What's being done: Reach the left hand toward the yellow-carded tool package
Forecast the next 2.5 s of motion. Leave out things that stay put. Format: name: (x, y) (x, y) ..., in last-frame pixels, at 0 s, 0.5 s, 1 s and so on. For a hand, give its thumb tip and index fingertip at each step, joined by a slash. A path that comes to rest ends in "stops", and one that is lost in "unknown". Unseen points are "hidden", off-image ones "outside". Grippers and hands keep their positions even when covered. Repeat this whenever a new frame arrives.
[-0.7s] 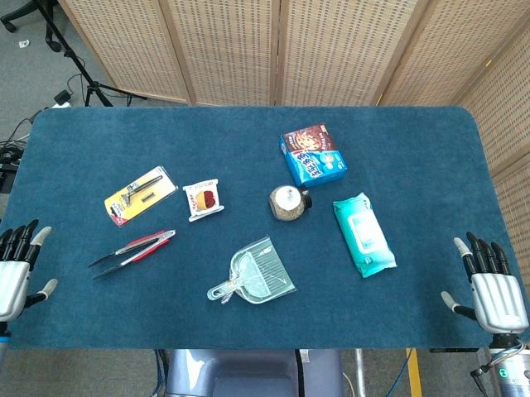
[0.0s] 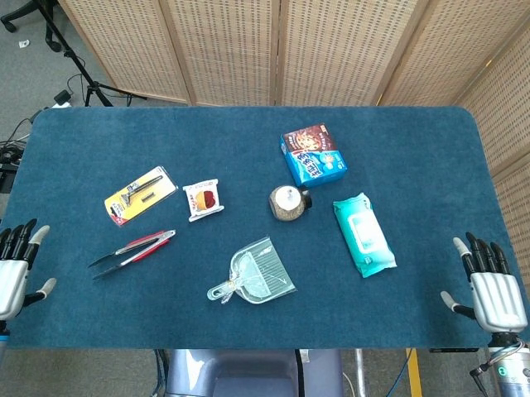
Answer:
left robot hand: (54, 280)/(47, 227) (56, 266)/(53, 218) (71, 235)/(78, 197) (92, 217)/(105, 184) (105, 214)/(116, 186) (106, 217)/(117, 190)

